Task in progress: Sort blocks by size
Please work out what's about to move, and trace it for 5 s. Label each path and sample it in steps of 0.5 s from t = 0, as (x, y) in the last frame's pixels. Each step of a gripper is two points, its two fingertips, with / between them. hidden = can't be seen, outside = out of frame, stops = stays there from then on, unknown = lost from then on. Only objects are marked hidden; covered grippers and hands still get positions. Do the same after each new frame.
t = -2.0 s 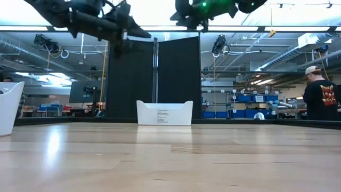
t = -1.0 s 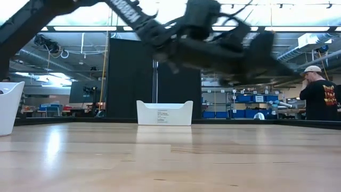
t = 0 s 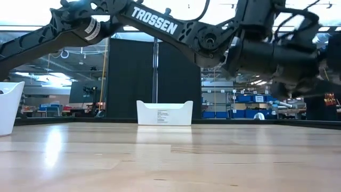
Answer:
robot's left gripper: outside outside (321, 2)/(323, 2) outside (255, 22)/(255, 22) (185, 7)/(185, 7) (145, 6)/(145, 6) (145, 9)/(145, 9) (145, 12)/(145, 11) (144, 9)/(144, 8) (155, 25)/(154, 24)
robot's right gripper: outside outside outside outside outside outside outside outside outside outside (191, 82)/(191, 81)

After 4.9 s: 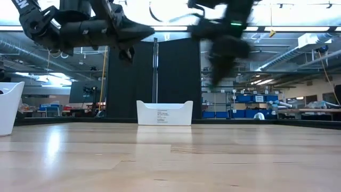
robot's left gripper: (154, 32)/(154, 31) (132, 14)/(132, 13) (115, 17)/(115, 17) (102, 25)/(102, 24) (94, 42)/(94, 42) (85, 43)/(85, 43) (83, 41)/(82, 41) (82, 33)/(81, 33) (78, 38)/(78, 38) (76, 41)/(75, 41) (77, 39)/(76, 38)
robot's right gripper: (221, 95)/(218, 93) (156, 68)/(160, 69) (154, 89)/(162, 92) (172, 48)/(177, 54) (231, 44)/(231, 44) (251, 65)/(251, 65) (266, 52)/(266, 52) (274, 46)/(273, 46) stops

